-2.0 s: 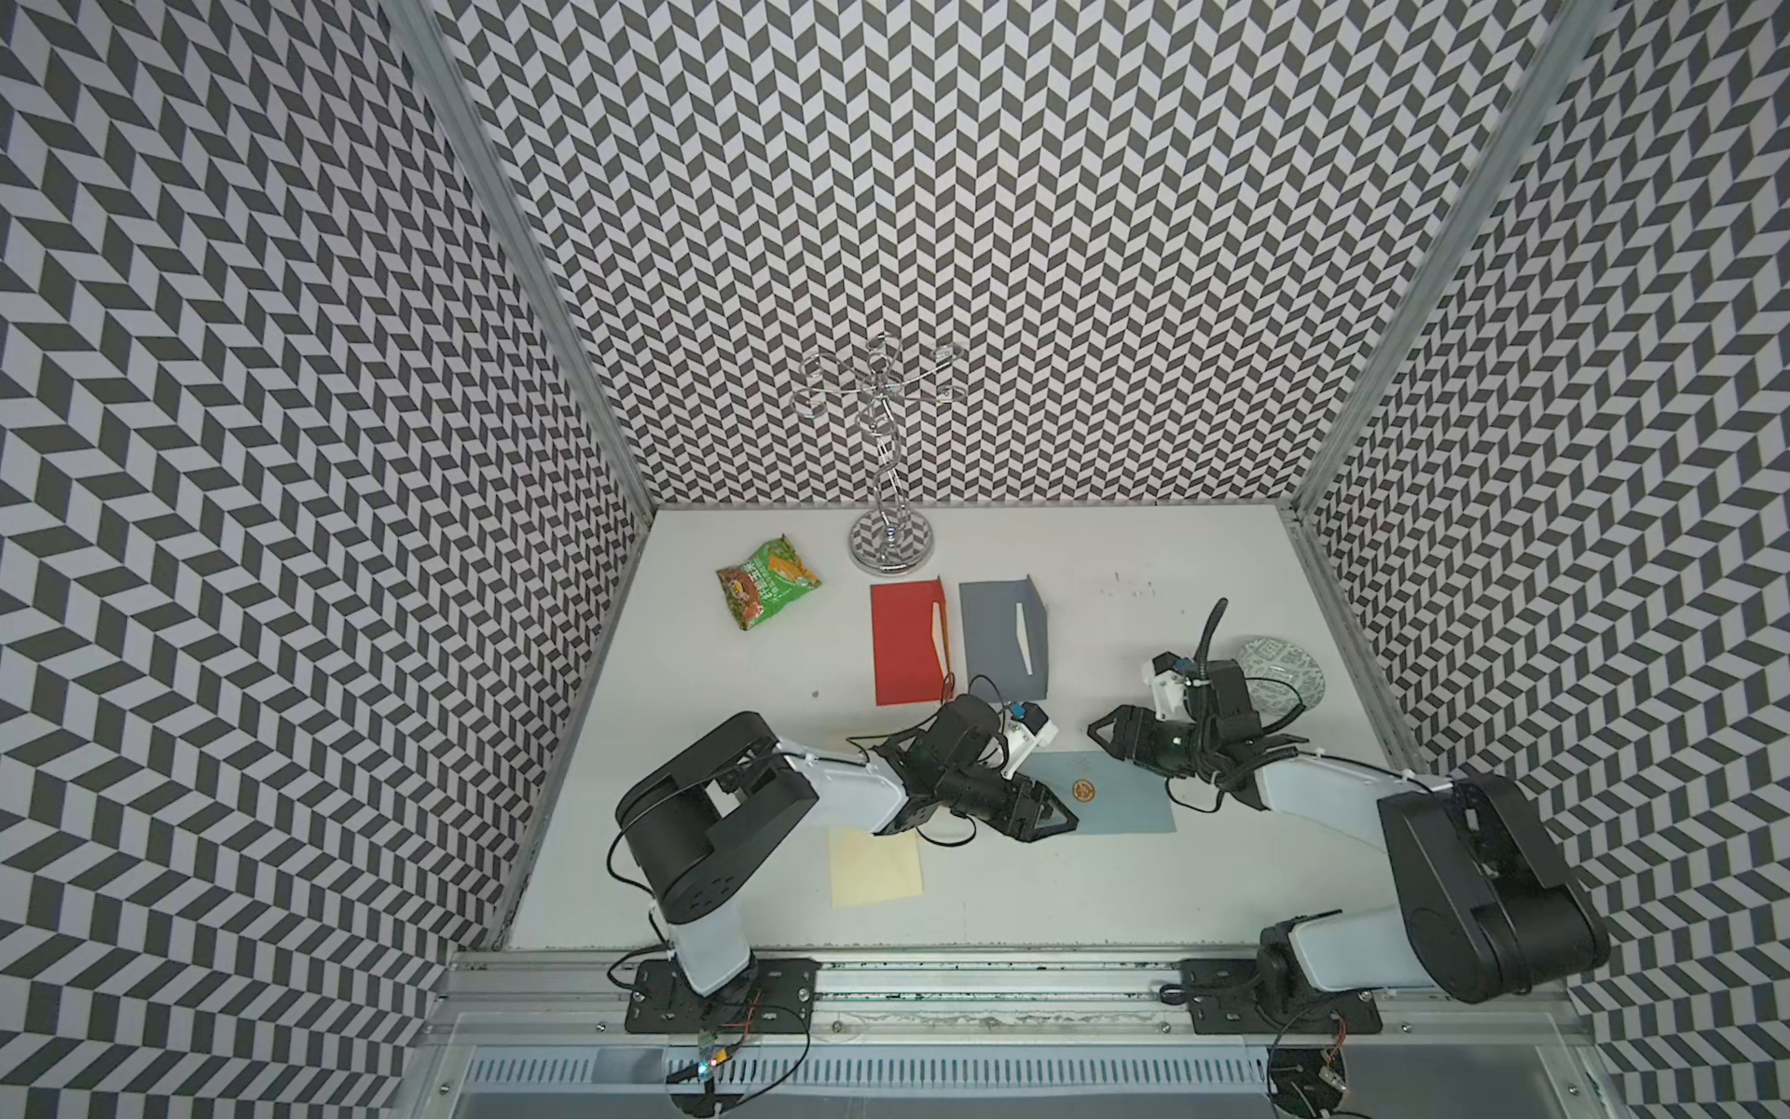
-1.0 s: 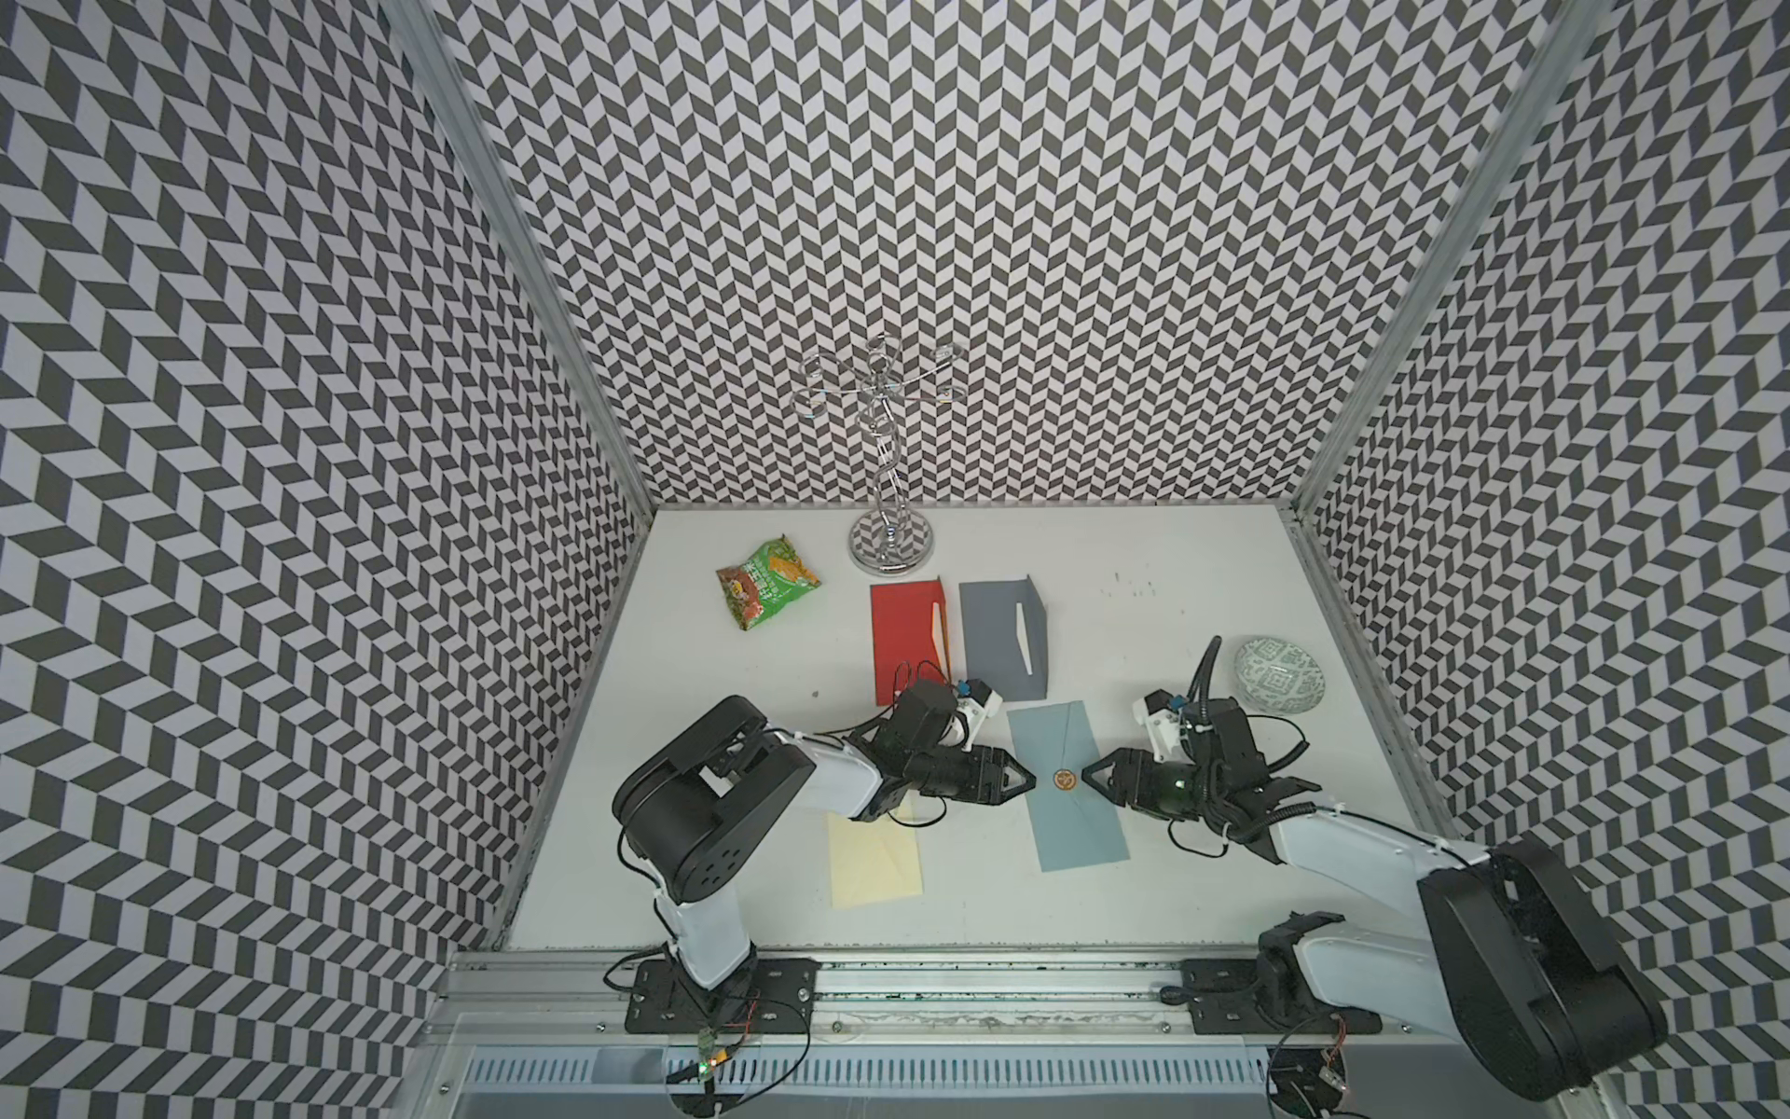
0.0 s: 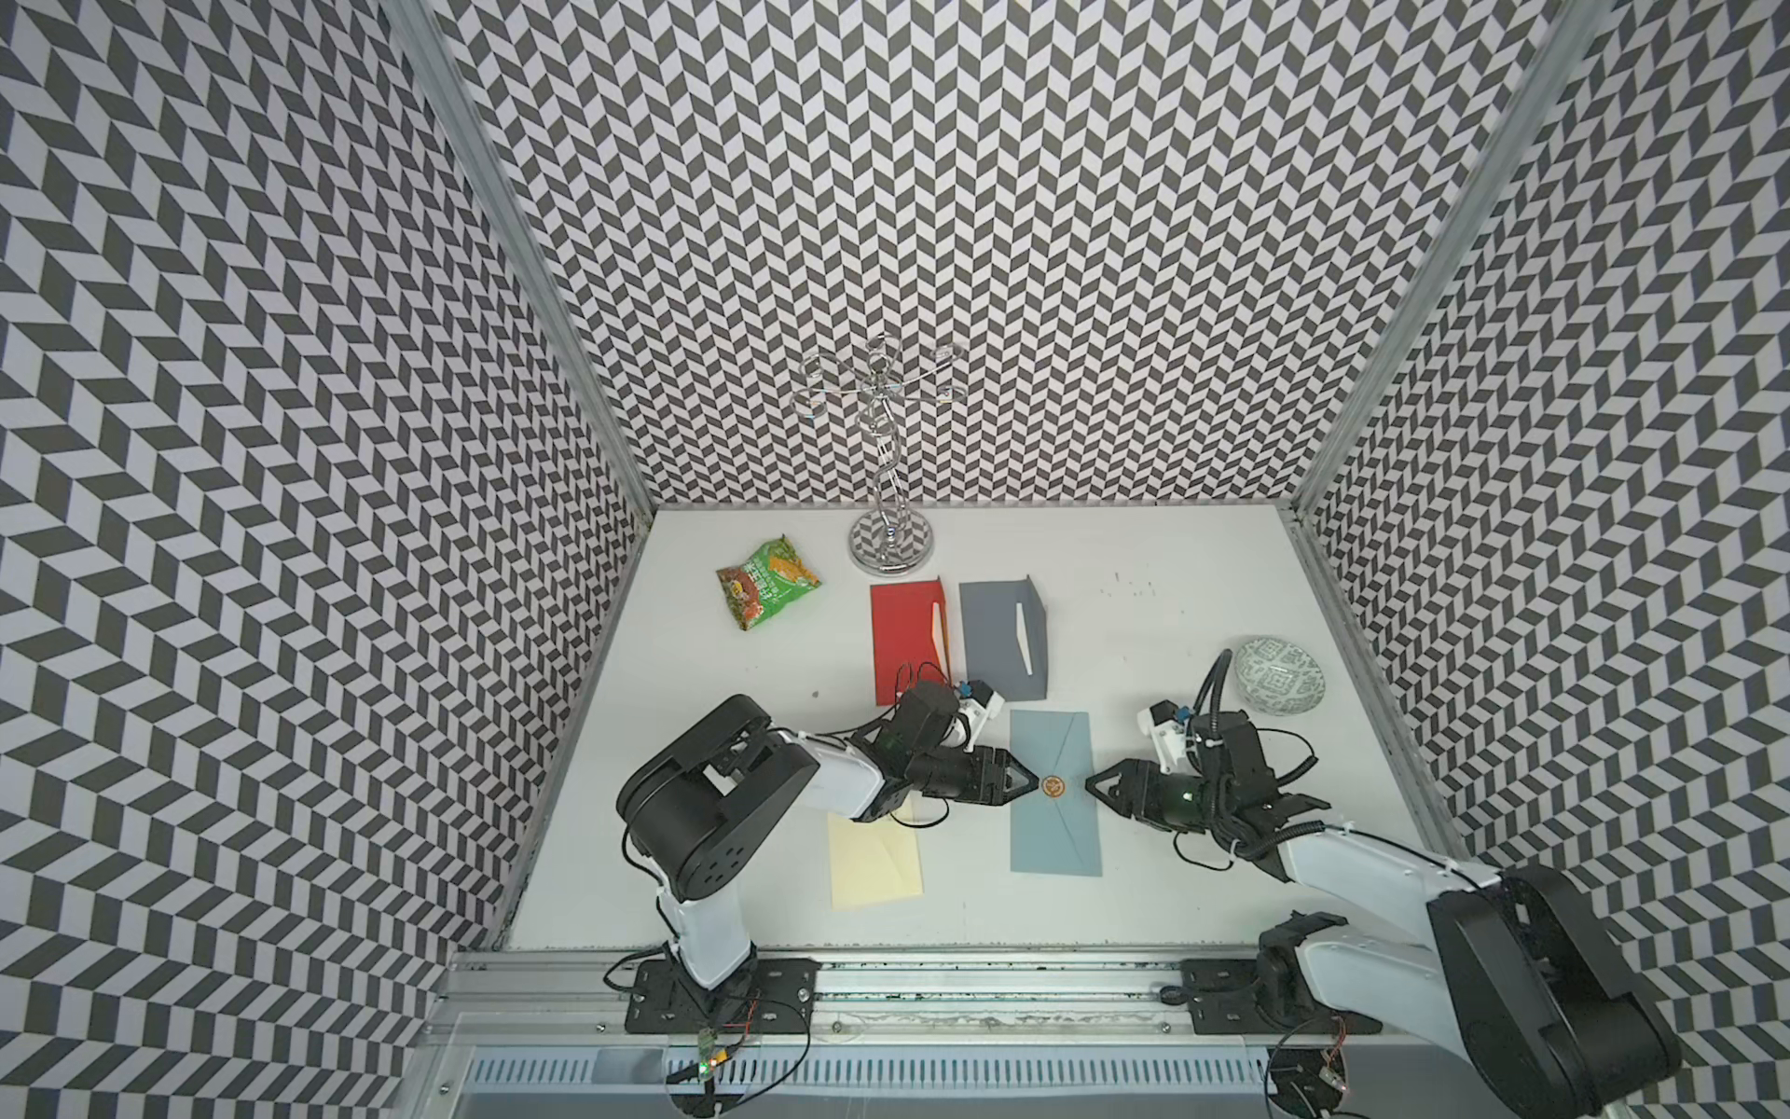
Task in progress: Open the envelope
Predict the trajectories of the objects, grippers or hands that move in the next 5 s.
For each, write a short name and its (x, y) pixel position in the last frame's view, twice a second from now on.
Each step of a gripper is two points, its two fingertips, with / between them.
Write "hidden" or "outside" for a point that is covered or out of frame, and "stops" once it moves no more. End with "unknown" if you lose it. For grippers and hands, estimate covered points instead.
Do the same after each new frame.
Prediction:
light blue envelope: (1054, 792) (1053, 793) (1052, 794) (1050, 793) (1053, 788) (1061, 776) (1068, 756) (1074, 736) (1060, 732) (1032, 740) (1022, 746)
robot's left gripper: (1012, 784)/(1038, 785) (1014, 784)/(1039, 786) (1014, 784)/(1040, 786) (1014, 781)/(1040, 783) (1017, 783)/(1042, 785) (1019, 786)/(1044, 788) (1018, 785)/(1042, 787) (987, 747)/(1013, 751) (961, 701)/(985, 704) (982, 698)/(997, 706) (993, 706)/(1000, 711)
robot's right gripper: (1086, 785)/(1108, 794) (1075, 786)/(1094, 795) (1076, 790)/(1092, 801) (1076, 790)/(1091, 800) (1075, 778)/(1086, 786) (1073, 783)/(1082, 791) (1077, 791)/(1079, 792) (1094, 759)/(1095, 760) (1089, 745)/(1089, 745) (1056, 761)/(1057, 760) (1051, 764)/(1051, 763)

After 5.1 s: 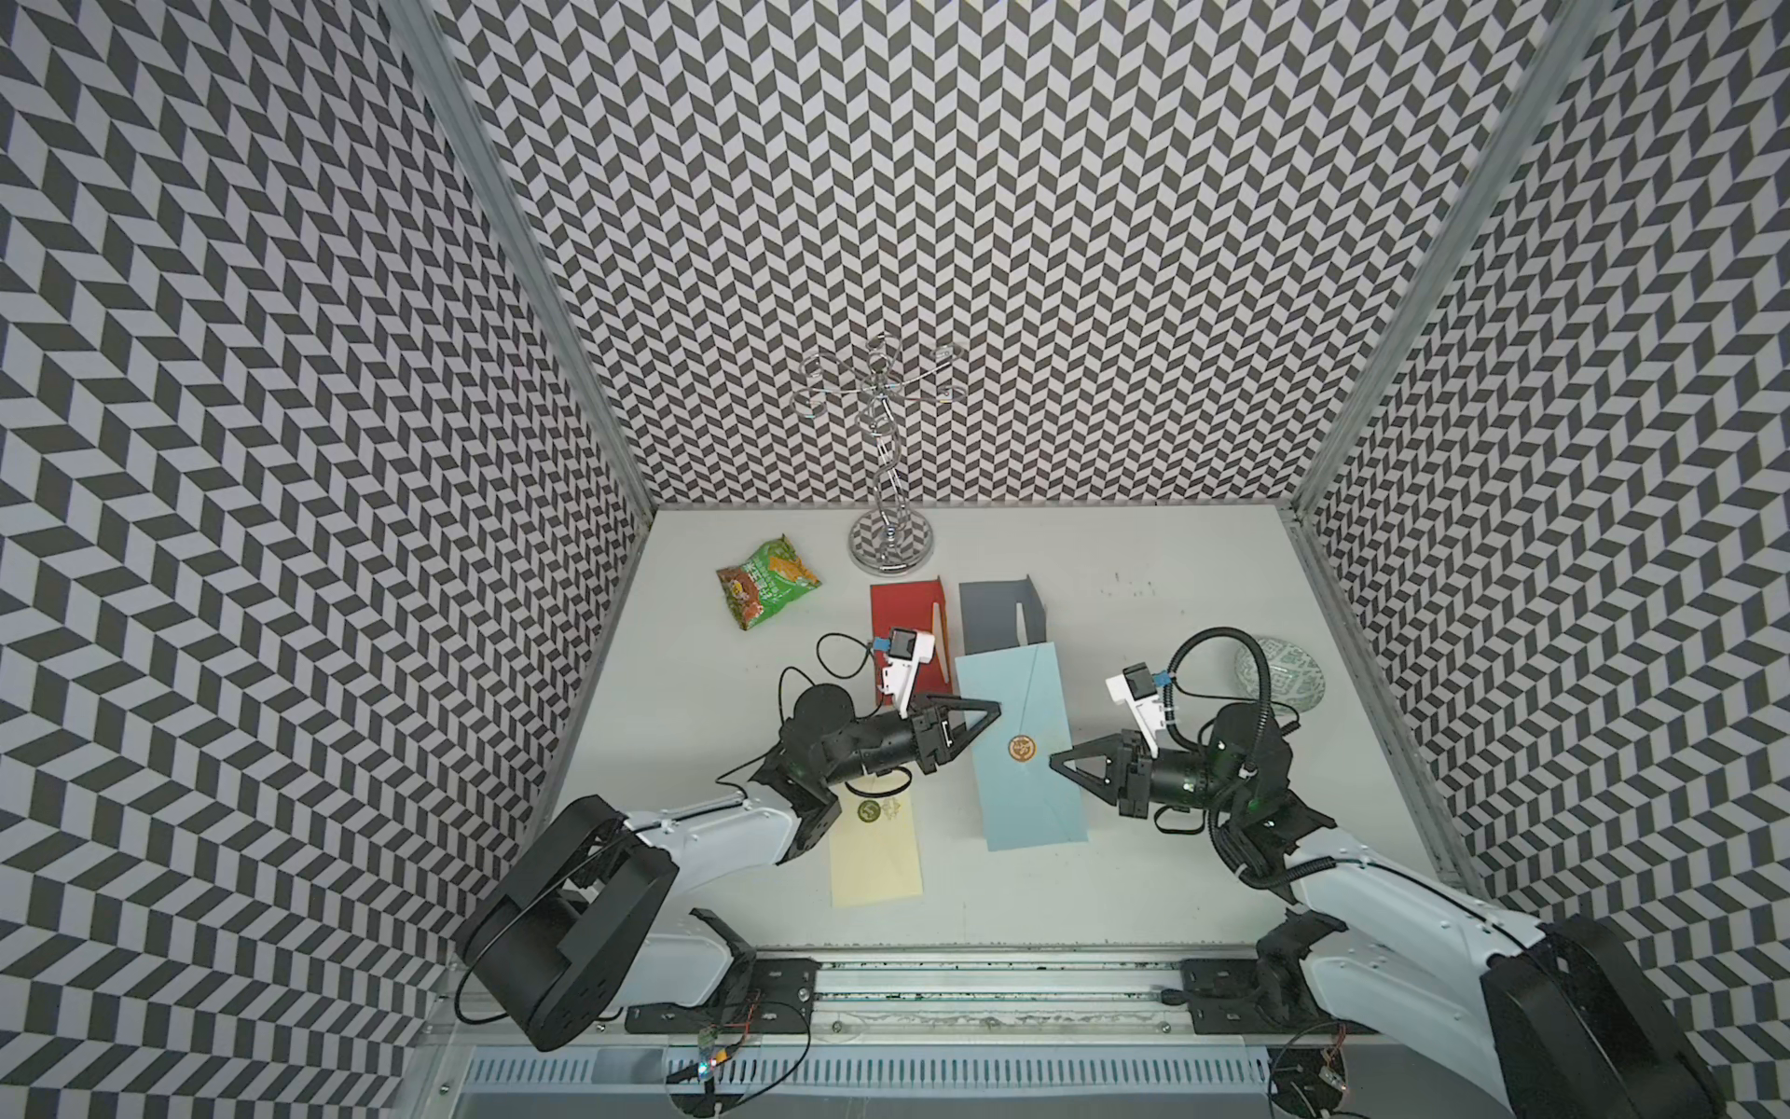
robot's left gripper: (995, 707)/(1000, 710) (1002, 704)/(1003, 705) (1001, 703)/(1002, 703) (991, 695)/(992, 695) (990, 700)/(991, 700) (1041, 709)/(1043, 710) stops
robot's right gripper: (1049, 763)/(1050, 762) (1044, 759)/(1045, 758) (1042, 755)/(1044, 750) (1056, 721)/(1069, 717) (1132, 690)/(1161, 694) (1126, 701)/(1145, 700) (1046, 711)/(1074, 709) (1038, 699)/(1077, 704) (1038, 698)/(1081, 707) stops

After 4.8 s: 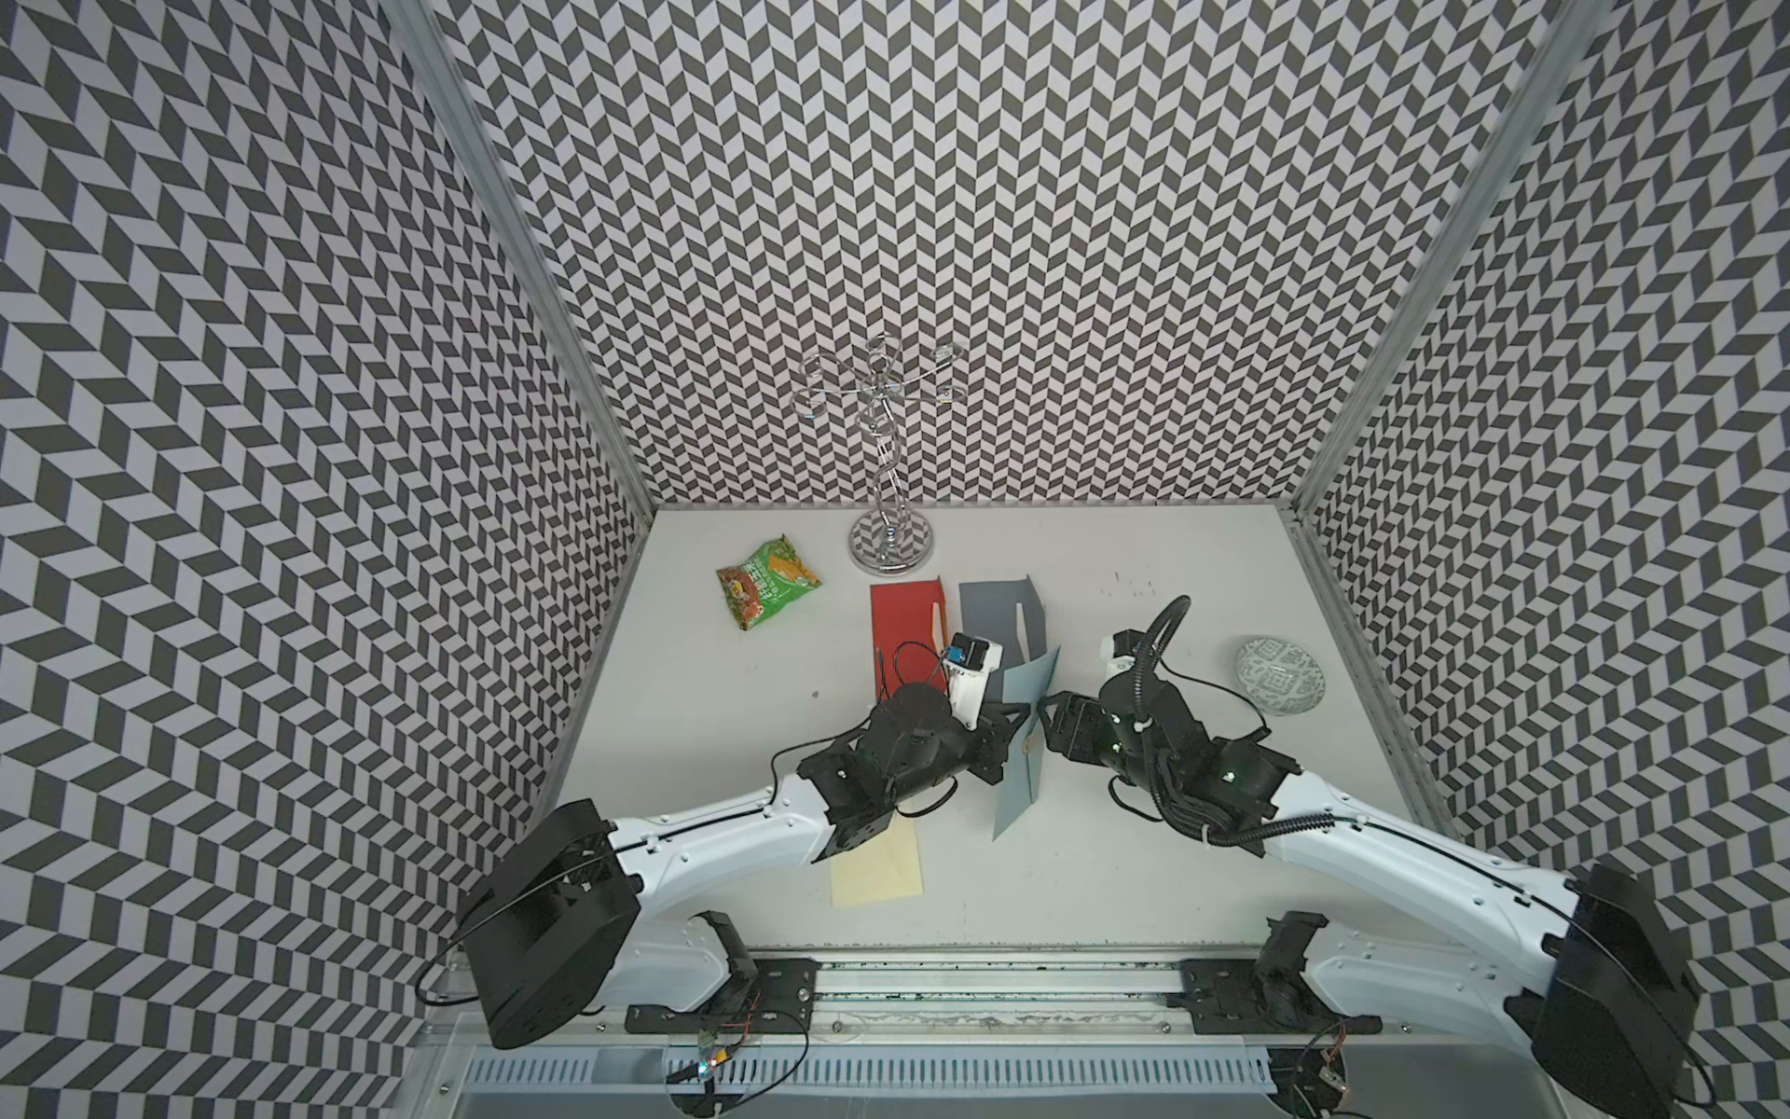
light blue envelope: (1021, 739) (1026, 741) (1029, 741) (1029, 736) (1007, 724) (983, 711) (992, 708) (998, 703) (998, 705) (1002, 704) (1057, 693)
robot's left gripper: (1028, 709)/(1030, 710) (1031, 711)/(1032, 712) (1031, 710)/(1033, 711) (1017, 699)/(1019, 700) (957, 673)/(958, 673) stops
robot's right gripper: (1042, 701)/(1087, 711) (1048, 700)/(1094, 711) (1051, 698)/(1098, 709) (1074, 685)/(1124, 695) (1058, 716)/(1097, 702) (1002, 738)/(1045, 715) (1038, 714)/(1082, 704) (1059, 703)/(1081, 696) (1054, 712)/(1063, 707) stops

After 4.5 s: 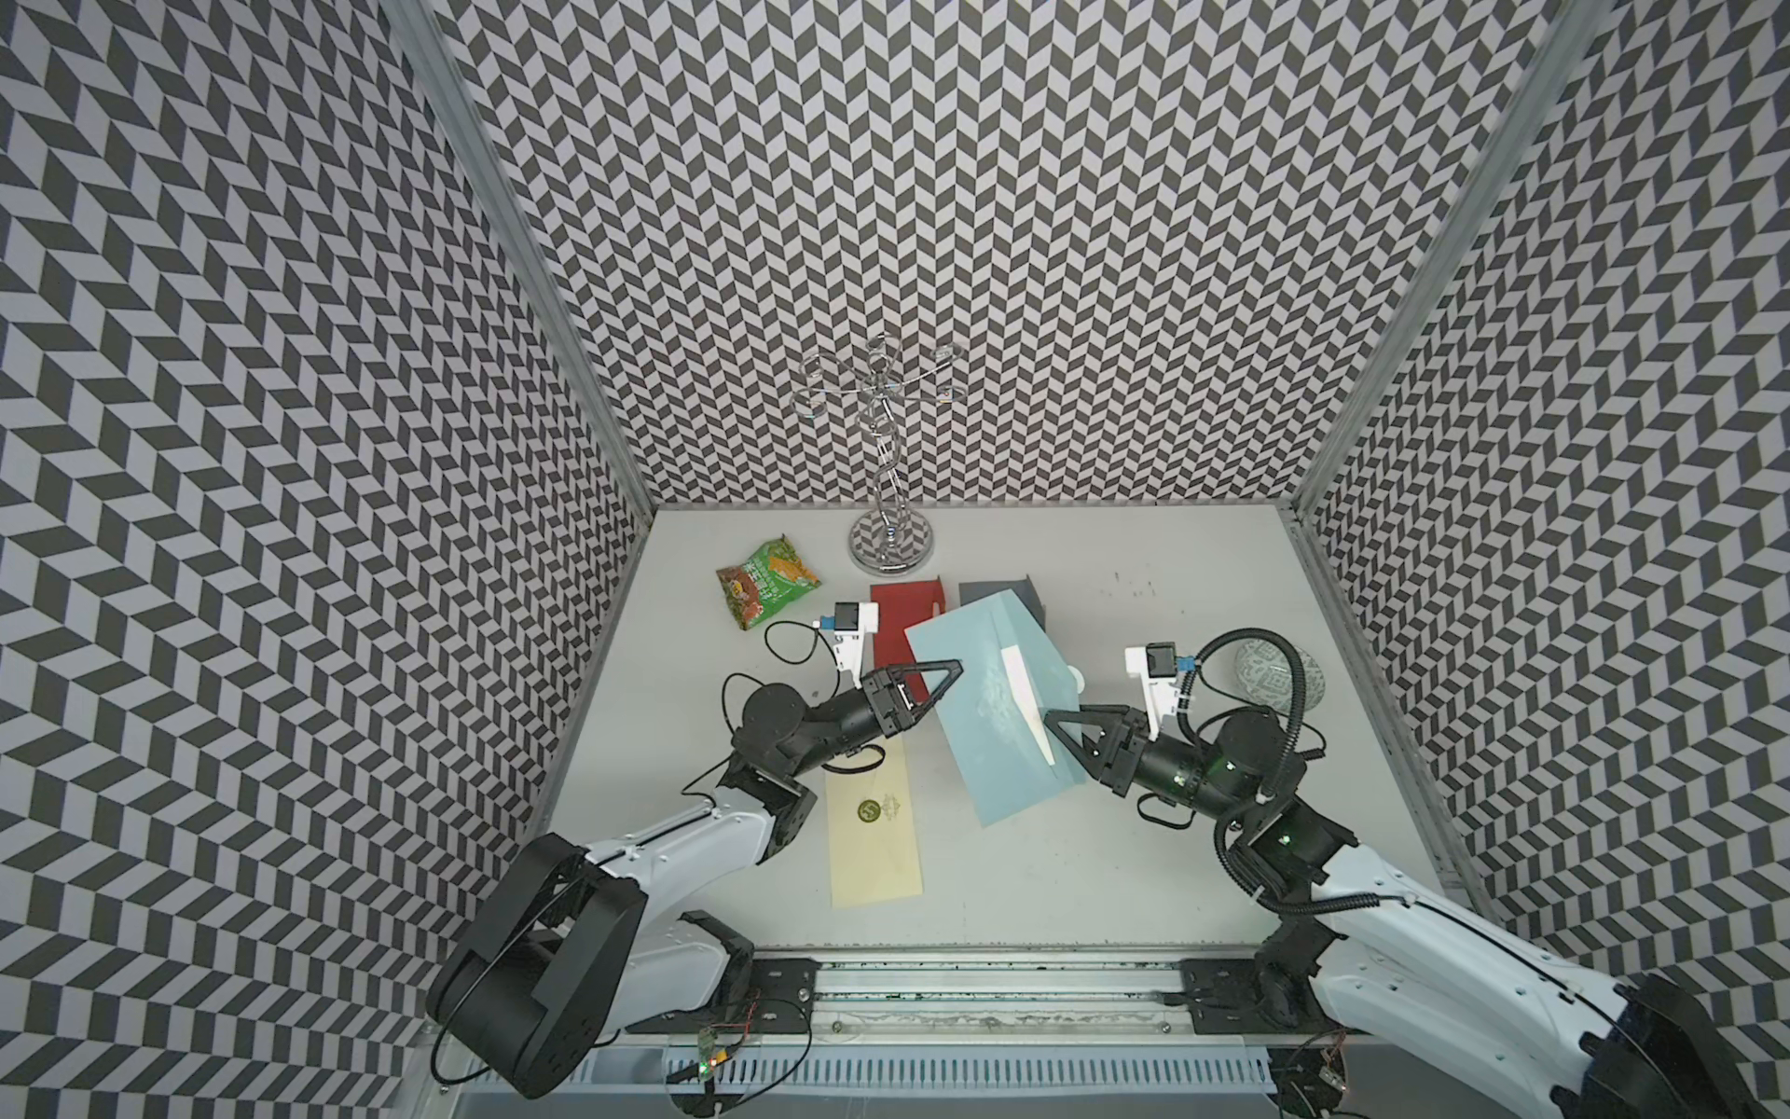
light blue envelope: (998, 705) (1054, 694) (1109, 682) (1136, 688) (1104, 683) (1099, 672) stops
robot's left gripper: (959, 666)/(960, 666) (961, 667)/(961, 667) (962, 680)/(969, 677) (967, 688)/(982, 686) (959, 688)/(976, 689) (951, 684)/(970, 686) (948, 691)/(967, 692) (946, 690)/(965, 690) (900, 699)/(923, 688) (858, 733)/(882, 711) (833, 753)/(862, 726)
robot's right gripper: (1046, 716)/(1051, 711) (1052, 713)/(1053, 712) (1097, 689)/(1098, 689) (1154, 695)/(1157, 696) (1138, 693)/(1140, 694) (1133, 682)/(1135, 683) (1131, 682)/(1135, 684) (1127, 664)/(1143, 668) (1085, 696)/(1106, 698) (989, 757)/(1010, 742) (926, 797)/(948, 774)

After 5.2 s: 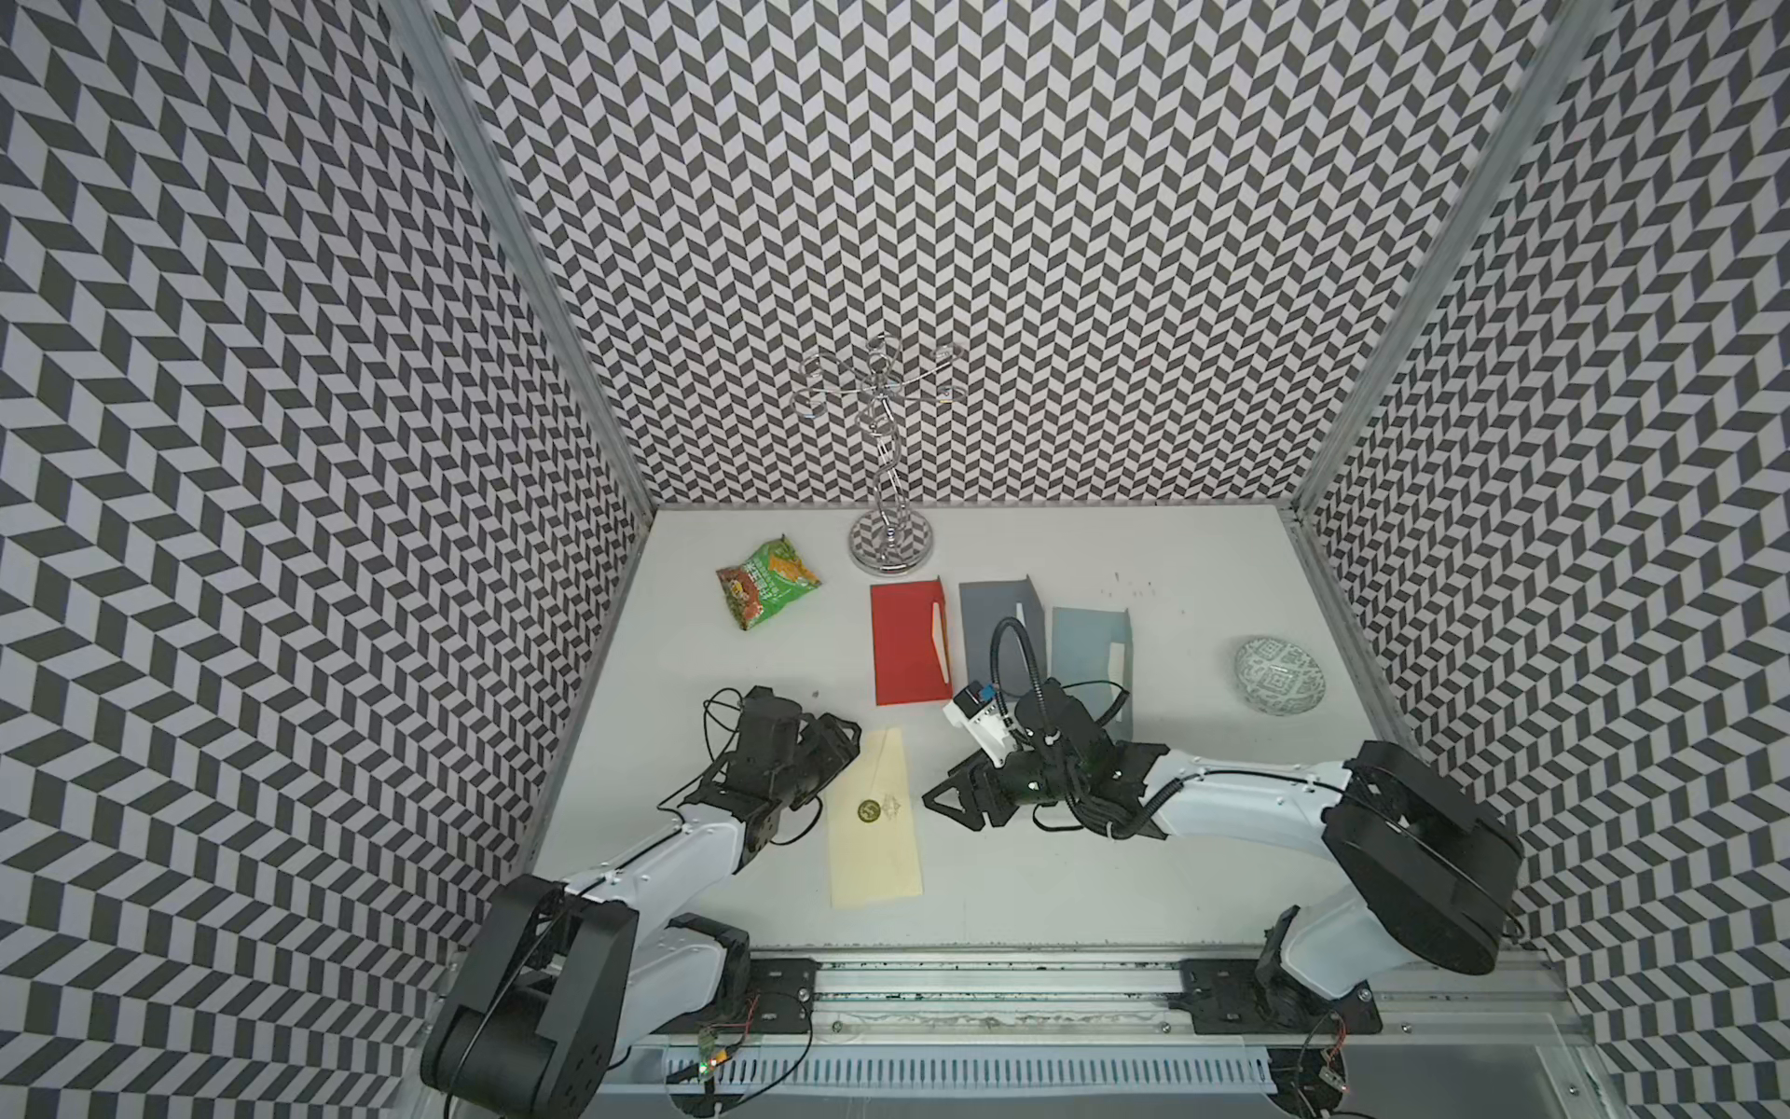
pale yellow envelope: (873, 817) (878, 824) (884, 831) (887, 834) (894, 830) (916, 822) (945, 822) stops
robot's left gripper: (829, 758)/(857, 729) (830, 763)/(857, 732) (857, 767)/(883, 737) (842, 771)/(873, 741) (847, 789)/(877, 762) (875, 782)/(904, 761) (895, 777)/(922, 761) stops
robot's right gripper: (924, 802)/(947, 779) (926, 800)/(954, 778) (924, 810)/(952, 794) (911, 801)/(937, 788) (908, 792)/(935, 780) (927, 769)/(956, 761) (967, 769)/(997, 766) (966, 778)/(994, 774) stops

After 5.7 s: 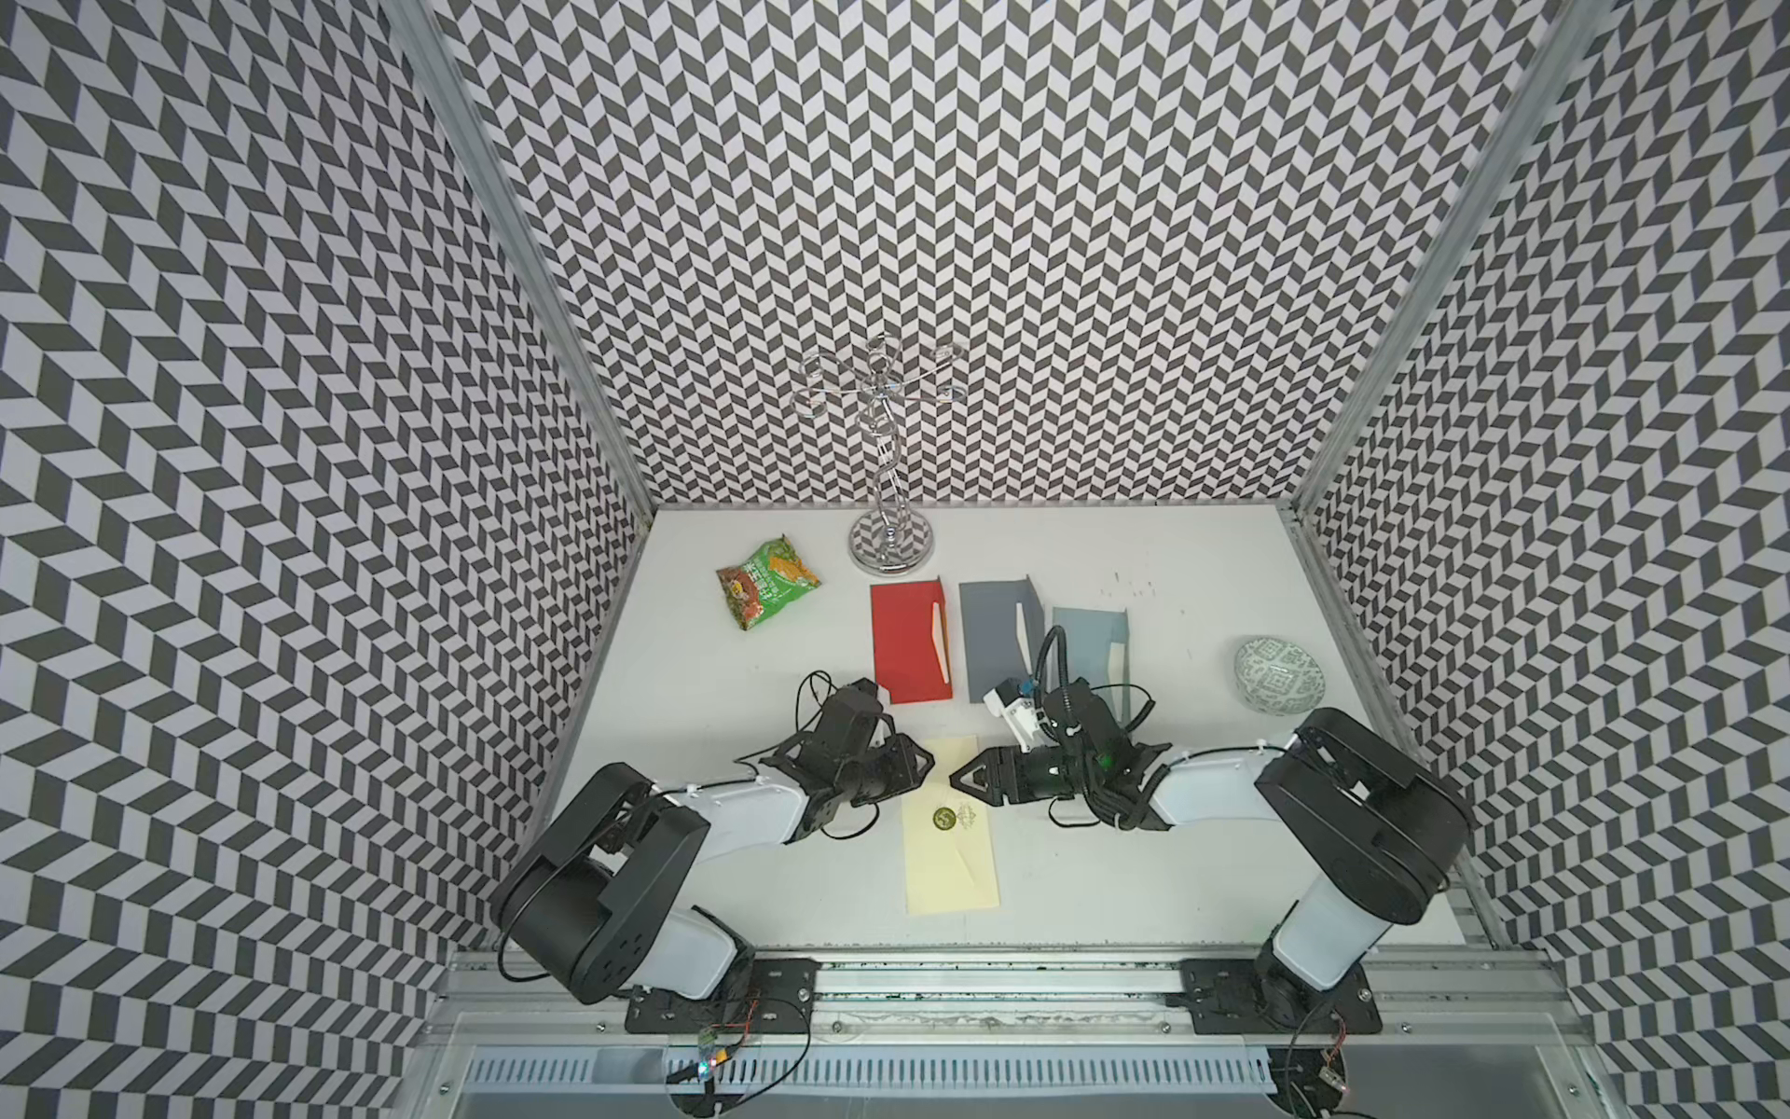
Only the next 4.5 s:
robot's left gripper: (916, 769)/(933, 762) (919, 764)/(942, 756) (914, 773)/(936, 765) (913, 772)/(933, 765) (911, 773)/(932, 766) (918, 778)/(942, 773) (912, 831)/(935, 827) stops
robot's right gripper: (952, 779)/(974, 777) (960, 773)/(986, 772) (956, 760)/(986, 761) (949, 759)/(977, 763) (949, 762)/(975, 766) (973, 813)/(996, 815) (978, 867)/(1004, 868) stops

